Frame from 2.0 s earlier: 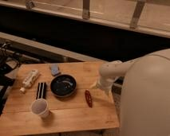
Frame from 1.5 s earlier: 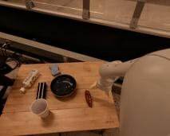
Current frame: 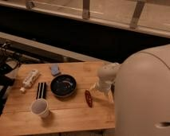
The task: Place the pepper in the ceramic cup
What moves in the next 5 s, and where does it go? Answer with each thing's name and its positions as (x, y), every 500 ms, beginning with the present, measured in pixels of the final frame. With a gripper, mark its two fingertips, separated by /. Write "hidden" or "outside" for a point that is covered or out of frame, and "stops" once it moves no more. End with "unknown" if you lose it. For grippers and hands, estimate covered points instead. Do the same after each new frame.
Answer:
robot's right gripper: (91, 91)/(108, 98) (91, 91)/(108, 98) (91, 91)/(107, 98) (91, 91)/(107, 98) (83, 90)/(99, 94) (79, 95)/(94, 97) (82, 95)/(92, 97) (86, 93)/(87, 93) (82, 92)/(90, 93) (79, 92)/(95, 94) (78, 94)/(94, 95)

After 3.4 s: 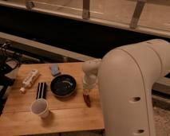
dark red pepper: (87, 99) (87, 99) (87, 99) (87, 99) (87, 99) (87, 99) (87, 99) (86, 97) (85, 93) (82, 89) (77, 87)
robot's right gripper: (85, 94)/(87, 94) (83, 92)/(89, 93) (79, 92)/(95, 94) (78, 93)/(94, 94) (78, 98)/(94, 98) (81, 99)/(91, 100) (86, 98)/(87, 98) (86, 97)/(87, 97) (85, 94)/(86, 94) (83, 88)/(85, 88) (74, 84)/(75, 84)

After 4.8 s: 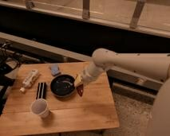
dark red pepper: (79, 87) (74, 88) (69, 88) (64, 89) (59, 90) (54, 91) (48, 91) (43, 92) (38, 93) (35, 93) (35, 94)
robot's right gripper: (79, 86)/(80, 86) (72, 81)/(73, 81) (68, 83)/(78, 82) (66, 84)/(69, 83) (51, 85)/(52, 85) (45, 88)/(46, 88) (44, 88)/(46, 88) (37, 91)/(39, 90) (32, 96)/(33, 95) (33, 96)/(34, 96) (34, 97)/(35, 97)

